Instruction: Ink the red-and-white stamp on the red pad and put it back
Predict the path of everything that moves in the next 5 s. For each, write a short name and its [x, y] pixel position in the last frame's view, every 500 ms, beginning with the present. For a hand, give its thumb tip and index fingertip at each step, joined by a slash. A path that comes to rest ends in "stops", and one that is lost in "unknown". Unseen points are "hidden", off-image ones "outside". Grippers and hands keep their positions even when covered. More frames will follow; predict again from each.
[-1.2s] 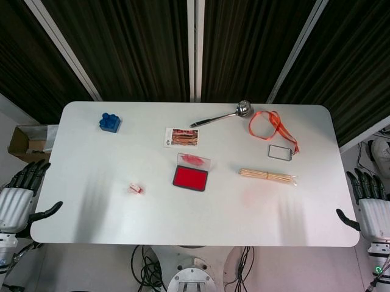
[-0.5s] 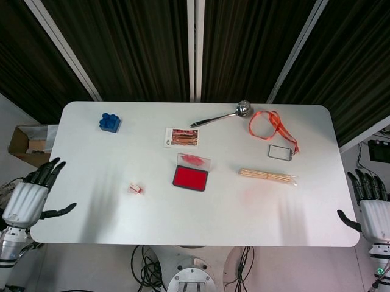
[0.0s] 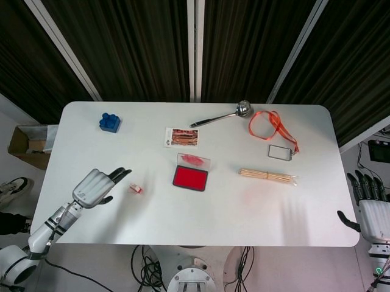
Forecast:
red-and-white stamp: [136, 189] [136, 189] [136, 188] [135, 188] [135, 188] [135, 186] [141, 180] [164, 174] [186, 175] [194, 175] [192, 175]
left robot hand: [112, 197]/[131, 170] [127, 196]/[142, 178] [129, 194]/[139, 182] [133, 192]/[141, 183] [134, 191]/[140, 183] [134, 190]/[139, 182] [141, 184]/[145, 177] [164, 178]/[167, 170] [187, 179]/[190, 171] [195, 179]/[199, 171] [193, 179]/[196, 170]
right robot hand: [338, 212]/[348, 173] [340, 211]/[351, 173] [341, 211]/[352, 173] stops
bystander's hand: outside outside outside [13, 97]/[10, 104] [41, 119]/[39, 128] [39, 138]/[35, 147] [35, 144]/[30, 154] [35, 144]/[30, 154] [33, 150]/[29, 161] [32, 144]/[28, 155] [32, 148]/[27, 158]

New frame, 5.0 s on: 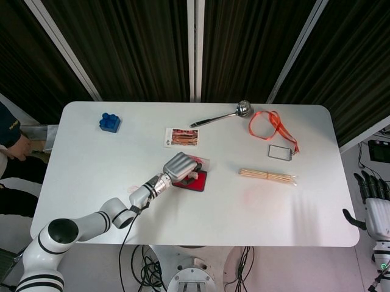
red-and-white stamp: [192, 175] [190, 173] [160, 179] [144, 184] [135, 187] [135, 187] [134, 187] stops
left robot hand: [193, 179]/[196, 170] [191, 177]/[195, 169] [160, 183]/[163, 175] [144, 188]/[146, 180] [135, 191]/[137, 183] [134, 191]/[137, 184] [133, 191]/[136, 183] [132, 190]/[137, 184] [131, 191]/[136, 184] [127, 192]/[134, 180] [122, 189]/[133, 164]

